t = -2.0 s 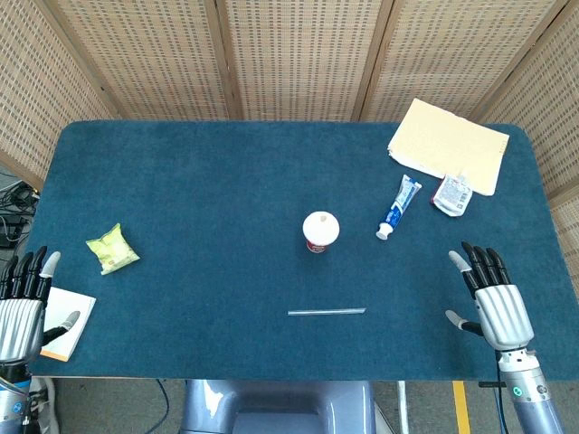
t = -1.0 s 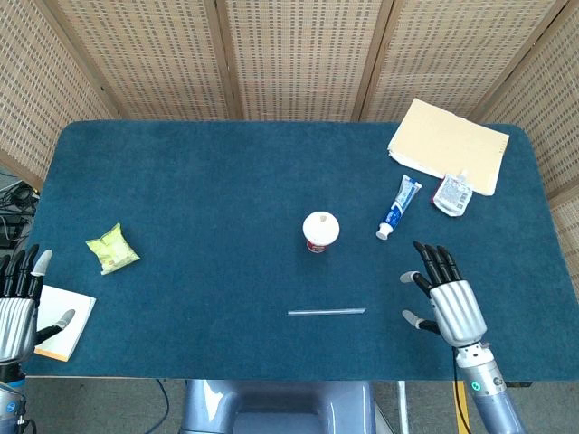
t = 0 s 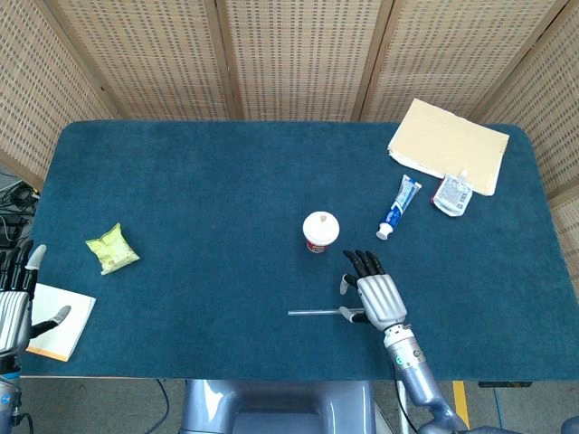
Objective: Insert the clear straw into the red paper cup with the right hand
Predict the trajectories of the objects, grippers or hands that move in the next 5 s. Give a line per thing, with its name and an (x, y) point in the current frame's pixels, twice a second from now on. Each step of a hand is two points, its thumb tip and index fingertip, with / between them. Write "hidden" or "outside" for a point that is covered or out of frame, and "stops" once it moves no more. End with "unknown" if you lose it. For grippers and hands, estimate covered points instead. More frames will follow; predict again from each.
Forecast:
clear straw: (327, 312) (327, 312) (327, 312) (327, 312) (327, 312) (327, 311) (328, 308) (336, 281) (349, 224) (340, 186) (326, 175)
left robot hand: (69, 307)/(43, 246) (68, 307)/(42, 245) (68, 307)/(43, 245) (69, 306)/(44, 244) (70, 306)/(46, 243) (71, 306)/(47, 244) (71, 306)/(48, 244) (72, 305)/(48, 243) (75, 302)/(52, 241) (79, 299)/(60, 238) (81, 299)/(64, 238)
right robot hand: (341, 308)/(342, 292) (334, 314)/(335, 299) (330, 315)/(330, 303) (323, 316)/(324, 305) (318, 315)/(319, 304) (317, 315)/(319, 308) (318, 311)/(320, 305) (328, 284)/(331, 278) (343, 226)/(346, 219) (338, 185)/(340, 179) (324, 174)/(326, 169)

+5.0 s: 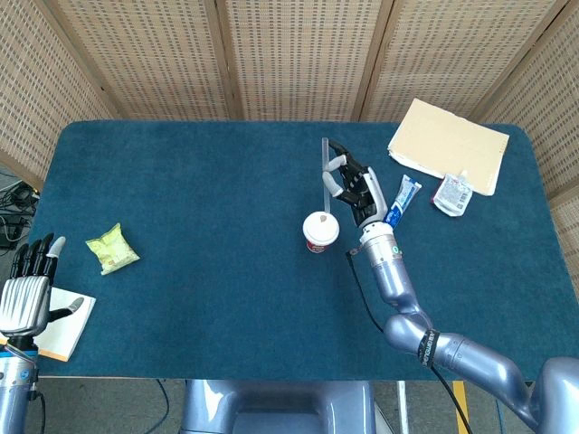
clear straw: (326, 175) (324, 182) (318, 183) (315, 181) (317, 181) (321, 183) stops
right robot hand: (324, 174)/(326, 169) (322, 178)/(324, 175) (317, 180)/(318, 175) (313, 178)/(315, 175) (315, 178)/(316, 175) stops

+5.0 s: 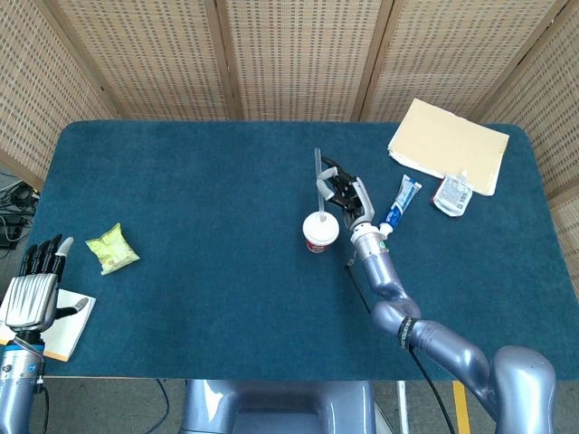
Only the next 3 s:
clear straw: (320, 184) (322, 188) (324, 189) (324, 190) (324, 191) (323, 209) (322, 221)
right robot hand: (318, 181)/(319, 177) (320, 182)/(321, 177) (323, 182)/(323, 176) (324, 182)/(324, 177) (325, 184)/(324, 179) (327, 188)/(326, 180) (331, 190)/(331, 179)

